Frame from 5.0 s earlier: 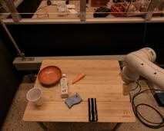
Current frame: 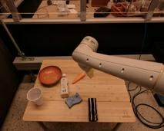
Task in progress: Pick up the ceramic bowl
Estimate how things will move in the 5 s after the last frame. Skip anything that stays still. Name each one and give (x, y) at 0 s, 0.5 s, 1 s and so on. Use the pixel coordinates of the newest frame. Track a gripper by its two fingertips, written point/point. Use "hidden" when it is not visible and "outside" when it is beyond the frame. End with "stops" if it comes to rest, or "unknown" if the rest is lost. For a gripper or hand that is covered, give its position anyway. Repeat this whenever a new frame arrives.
robot's right gripper: (92, 78)/(80, 64) (88, 76)/(75, 63) (84, 76)/(71, 64) (82, 76)/(69, 64) (80, 76)/(66, 66) (78, 76)/(64, 67) (76, 76)/(62, 67) (75, 76)/(61, 68) (73, 77)/(59, 69) (72, 78)/(58, 70) (70, 78)/(56, 70)

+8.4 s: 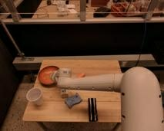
robot's right gripper: (57, 79)/(50, 76) (55, 79)/(50, 76) (54, 78)/(50, 76) (55, 79)/(47, 76) (53, 78)/(49, 76) (53, 78)/(47, 76) (55, 78)/(47, 75) (60, 79)/(46, 73) (61, 79)/(47, 73) (61, 78)/(47, 72) (61, 76)/(47, 70)

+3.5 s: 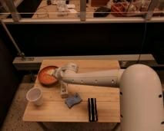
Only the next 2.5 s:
robot's right gripper: (60, 79)/(46, 73) (61, 79)/(47, 73) (61, 78)/(47, 72) (61, 76)/(47, 70) (60, 74)/(47, 68) (59, 75)/(46, 70)

